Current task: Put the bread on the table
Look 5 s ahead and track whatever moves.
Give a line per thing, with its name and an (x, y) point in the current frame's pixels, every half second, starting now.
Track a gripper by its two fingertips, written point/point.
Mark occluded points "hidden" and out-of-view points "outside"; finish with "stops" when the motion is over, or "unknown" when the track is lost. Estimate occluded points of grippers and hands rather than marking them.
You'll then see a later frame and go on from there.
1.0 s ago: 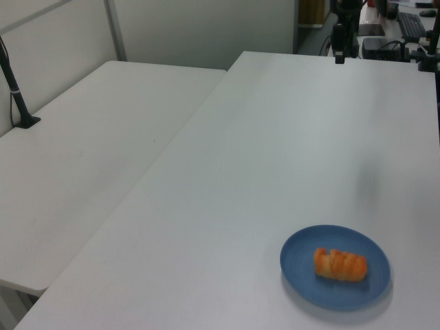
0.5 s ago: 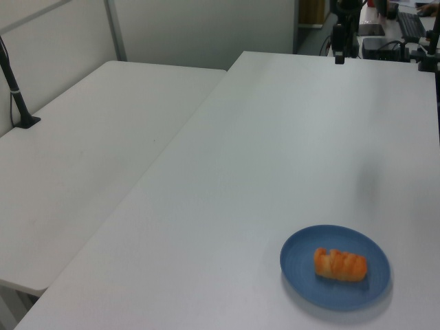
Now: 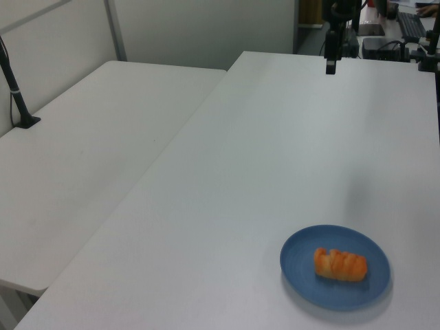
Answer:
golden bread roll: (340, 265) (340, 265) (340, 265) (340, 265) (340, 265) (340, 265) (340, 265) (340, 266) (330, 253) (293, 215) (242, 197)
gripper: (336, 61)/(330, 74) (321, 94)/(316, 109) (330, 151)/(327, 172) (347, 206)/(343, 235) (341, 228)/(335, 258) (346, 241)/(340, 272) (343, 250)/(338, 275) (342, 255)/(339, 274) (338, 256)/(336, 268) (294, 206)/(290, 216) (240, 187)/(235, 195)

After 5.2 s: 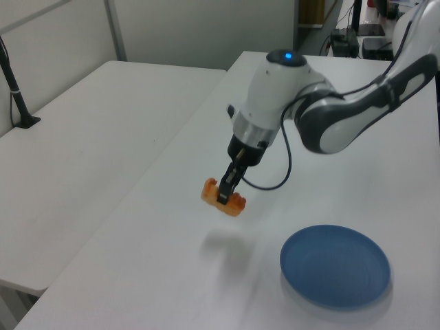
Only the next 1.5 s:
golden bread roll: (223, 197) (224, 220) (222, 224) (222, 224)
gripper: (228, 194)/(223, 201) (229, 214)/(222, 225) (227, 204)/(214, 224) (236, 149)/(222, 168)

